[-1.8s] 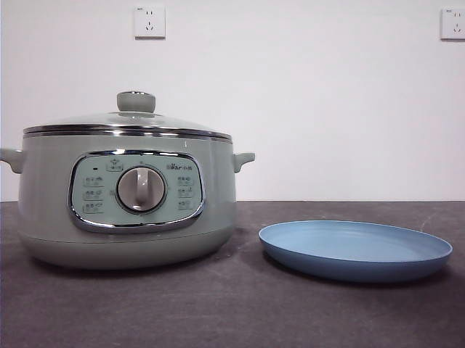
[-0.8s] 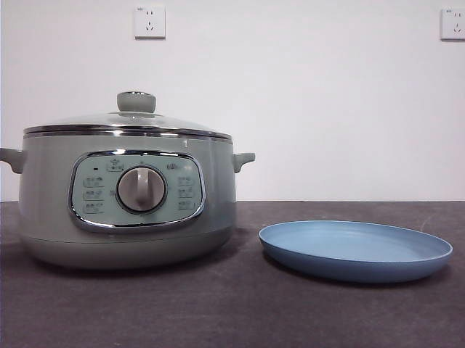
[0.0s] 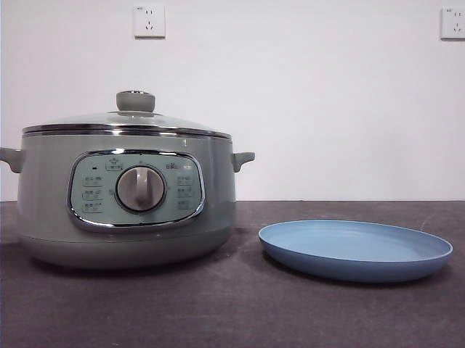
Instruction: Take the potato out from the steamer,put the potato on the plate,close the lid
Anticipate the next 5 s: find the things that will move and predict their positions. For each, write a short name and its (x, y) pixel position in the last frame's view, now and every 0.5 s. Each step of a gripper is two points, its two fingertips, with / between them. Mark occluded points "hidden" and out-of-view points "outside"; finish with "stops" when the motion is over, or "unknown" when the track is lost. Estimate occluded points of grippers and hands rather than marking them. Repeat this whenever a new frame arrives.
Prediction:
glass steamer lid: (129, 120) (129, 120) (129, 120) (129, 120) (129, 120) (132, 100) (141, 24) hidden hidden hidden hidden
left gripper: outside (76, 5)/(125, 0) (94, 56)/(143, 50) (115, 111)/(161, 106) (119, 109)/(156, 109) (121, 107)/(157, 108) outside outside outside outside outside
right gripper: outside outside outside outside outside outside outside outside (110, 129)/(171, 142) (112, 156)/(173, 166) (121, 115)/(174, 119)

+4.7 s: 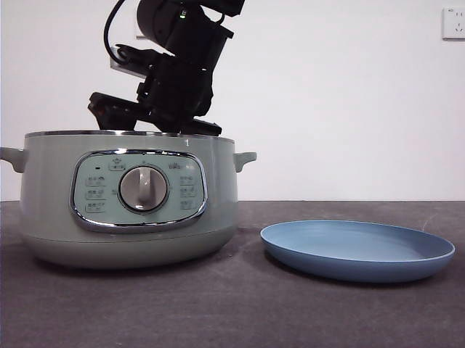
glass steamer lid: hidden hidden hidden (144, 1) (144, 1) (144, 1) (144, 2) (145, 11) (139, 68) (127, 112) (135, 121)
orange-brown potato: hidden (151, 63) hidden (336, 37) (363, 205) (364, 228) (363, 231) (364, 233) (369, 233) stops
left gripper: outside outside outside outside outside outside outside outside (131, 42)/(166, 46) (122, 94)/(157, 97) (125, 110)/(161, 110)
right gripper: (115, 181)/(174, 189) (127, 58)/(174, 61) outside (313, 38)/(357, 30) (336, 208)/(381, 199) (337, 229)/(382, 222) (327, 198)/(392, 205) (335, 57)/(398, 75) outside outside outside

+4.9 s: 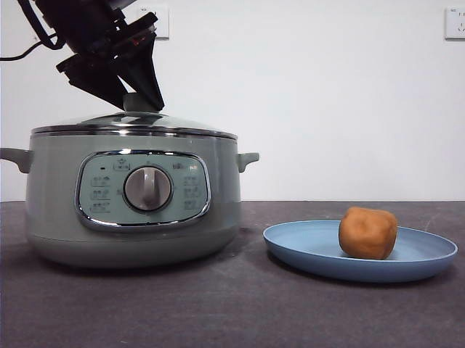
left gripper: (126, 109)/(161, 110) (123, 110)/(162, 109) (123, 89)/(164, 80) outside outside outside outside outside outside outside outside

